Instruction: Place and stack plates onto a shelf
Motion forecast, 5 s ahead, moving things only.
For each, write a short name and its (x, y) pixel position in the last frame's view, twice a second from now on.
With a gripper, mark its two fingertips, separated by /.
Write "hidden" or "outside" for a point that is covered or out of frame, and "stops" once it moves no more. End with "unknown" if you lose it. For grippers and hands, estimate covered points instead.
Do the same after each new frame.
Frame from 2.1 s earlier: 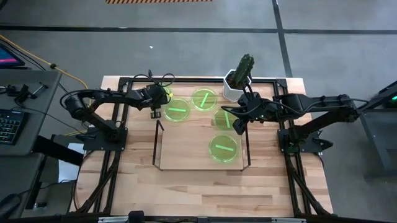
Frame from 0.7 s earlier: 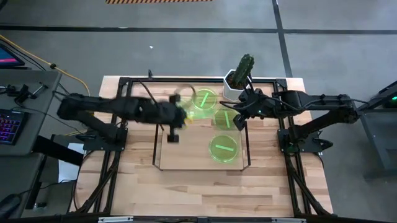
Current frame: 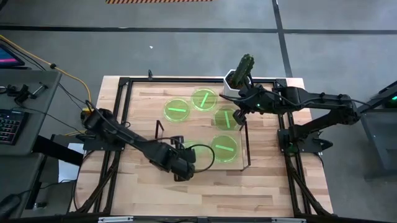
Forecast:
green translucent plate: (177, 110) (177, 110) (177, 110) (177, 110) (177, 110) (177, 110) (177, 110) (177, 109) (179, 106) (184, 105) (194, 108)
robot's left gripper: (188, 156)/(188, 156) (185, 158)/(185, 160) (185, 156)/(185, 161) (188, 113)/(190, 119) (169, 96)/(171, 100) (165, 92)/(168, 93) (163, 98)/(166, 99) (165, 104)/(169, 105) (168, 102)/(168, 102) (172, 97)/(172, 97) (183, 95)/(183, 95)
robot's right gripper: (235, 102)/(235, 102) (233, 101)/(233, 101) (233, 101)/(233, 101) (232, 104)/(232, 104) (225, 105)/(225, 105) (218, 111)/(218, 111) (227, 107)/(227, 107) (231, 107)/(231, 107) stops

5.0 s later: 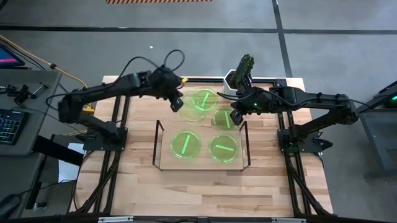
green translucent plate: (194, 108) (193, 134) (187, 143) stops
robot's left gripper: (183, 95)/(183, 95) (193, 117)/(193, 117) (188, 126)/(188, 126) (187, 128)/(187, 128) (187, 126)/(186, 131) (189, 112)/(189, 118) (185, 85)/(186, 91) (176, 93)/(177, 96) stops
robot's right gripper: (231, 105)/(231, 105) (231, 106)/(231, 106) (231, 105)/(231, 105) (231, 105)/(231, 105) (231, 105)/(231, 105) (230, 104)/(230, 104) (239, 102)/(241, 100) (241, 108)/(245, 108) (238, 116)/(243, 116) (233, 115)/(238, 115) (238, 114)/(238, 114)

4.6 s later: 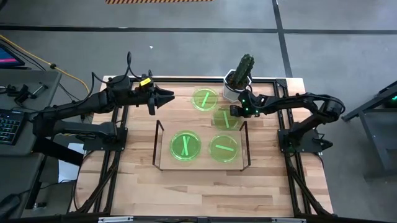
green translucent plate: (226, 119) (222, 114) (218, 110) (218, 117) (221, 131) (225, 146) stops
robot's right gripper: (234, 115)/(238, 115) (238, 112)/(238, 112) (233, 105)/(233, 105) (227, 109)/(227, 109) (229, 121)/(229, 121) (225, 131)/(225, 131) (222, 132)/(222, 132) (222, 132)/(223, 132) (221, 130)/(223, 123) (220, 114)/(222, 107) (217, 113)/(219, 109)

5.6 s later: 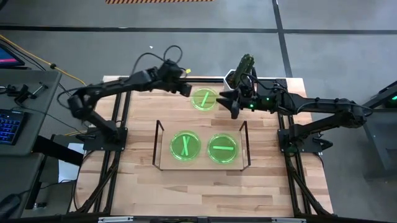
green translucent plate: (204, 99) (204, 99) (207, 99) (208, 99) (209, 103) (205, 98) (197, 113) (189, 139) (186, 145) (186, 148) (187, 150)
robot's left gripper: (186, 87)/(190, 89) (188, 102)/(193, 103) (191, 101)/(195, 101) (193, 101)/(197, 101) (196, 101)/(197, 101) (194, 91)/(194, 91) (187, 92)/(187, 92) (185, 123)/(185, 123) (182, 129)/(182, 129) (185, 134)/(185, 134) (185, 129)/(186, 135)

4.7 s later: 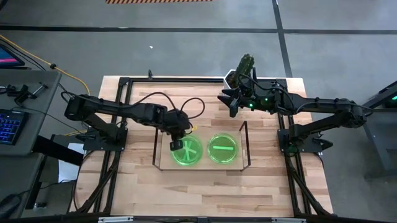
robot's left gripper: (185, 132)/(185, 135) (184, 122)/(185, 129) (174, 98)/(175, 103) (166, 94)/(167, 99) (164, 106)/(163, 110) (155, 109)/(154, 112) (152, 114)/(152, 114) stops
robot's right gripper: (218, 97)/(222, 92) (218, 97)/(222, 92) (218, 97)/(222, 92) (218, 97)/(222, 92) (218, 95)/(221, 90) (218, 95)/(221, 91) (218, 95)/(221, 91) (219, 100)/(222, 96) (238, 111)/(240, 105) (250, 119)/(250, 118) (251, 122)/(251, 122)

